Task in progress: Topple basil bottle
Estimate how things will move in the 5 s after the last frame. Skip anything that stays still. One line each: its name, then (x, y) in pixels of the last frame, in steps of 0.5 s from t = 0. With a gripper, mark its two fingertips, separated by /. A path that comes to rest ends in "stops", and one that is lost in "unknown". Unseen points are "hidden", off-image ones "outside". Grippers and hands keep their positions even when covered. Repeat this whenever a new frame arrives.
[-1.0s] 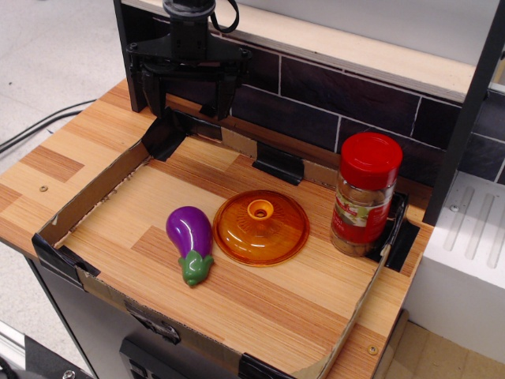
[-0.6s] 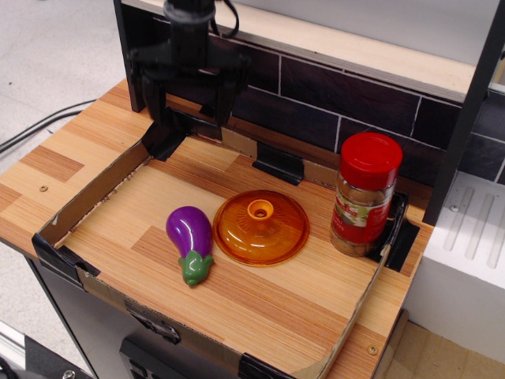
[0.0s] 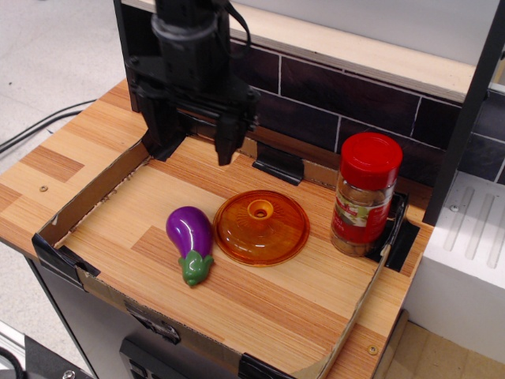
basil bottle with red cap: (364, 195) (364, 195) (364, 195) (365, 195) (371, 197) (372, 195) (373, 191) (363, 197) (351, 205) (341, 220) (320, 249)
black robot gripper: (160, 145)/(224, 164) (212, 153)/(267, 186) (256, 165)/(304, 203) (300, 164)/(347, 202) (327, 163)/(380, 200) (336, 165)/(393, 200) (346, 159)/(405, 192) (330, 174)/(397, 197) (314, 193)/(381, 212) (302, 215)/(367, 239) (268, 274)/(325, 305)

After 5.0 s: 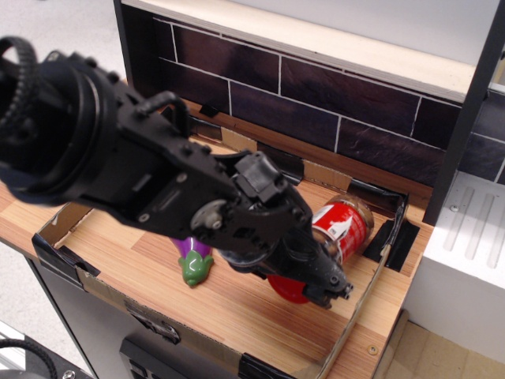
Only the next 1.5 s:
basil bottle with red cap: (320, 249) (326, 254) (339, 259) (328, 255)
black robot gripper: (268, 274)/(325, 305) (272, 282)/(339, 310) (285, 276)/(358, 301) (290, 235)/(369, 257)

